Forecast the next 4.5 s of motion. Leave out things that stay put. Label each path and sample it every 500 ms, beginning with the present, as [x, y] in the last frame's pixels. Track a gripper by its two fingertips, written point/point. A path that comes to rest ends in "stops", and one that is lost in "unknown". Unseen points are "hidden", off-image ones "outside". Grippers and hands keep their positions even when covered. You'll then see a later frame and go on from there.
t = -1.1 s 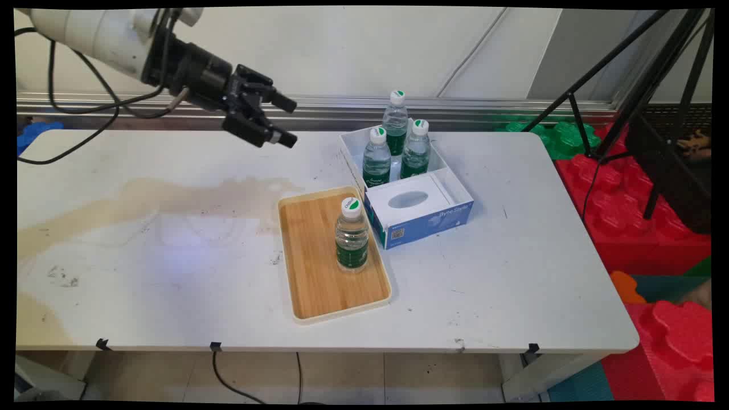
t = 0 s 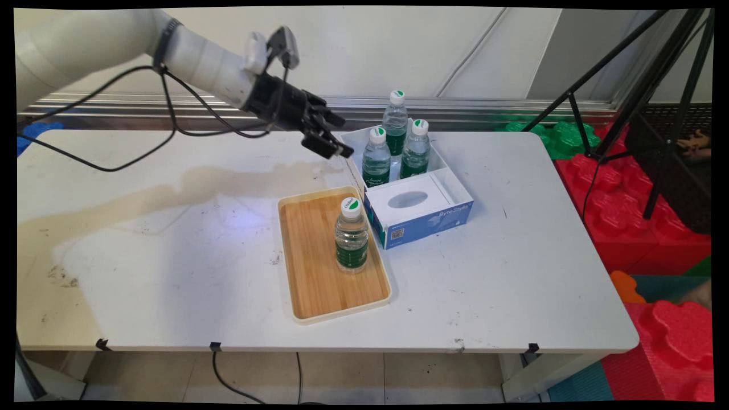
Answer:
water bottle with green label: [377, 161] [377, 161] [377, 160] [377, 158] [378, 155] [375, 146] [362, 126] [337, 115] [317, 130] [314, 157]
black robot gripper: [350, 154]/[343, 123] [364, 168]/[356, 139] [376, 174]/[368, 147] [387, 170]/[379, 145] [390, 163]/[383, 142] [387, 154]/[380, 133] [374, 133]/[368, 112] [348, 122]/[342, 101] [328, 138]/[324, 114] [323, 165]/[320, 142]

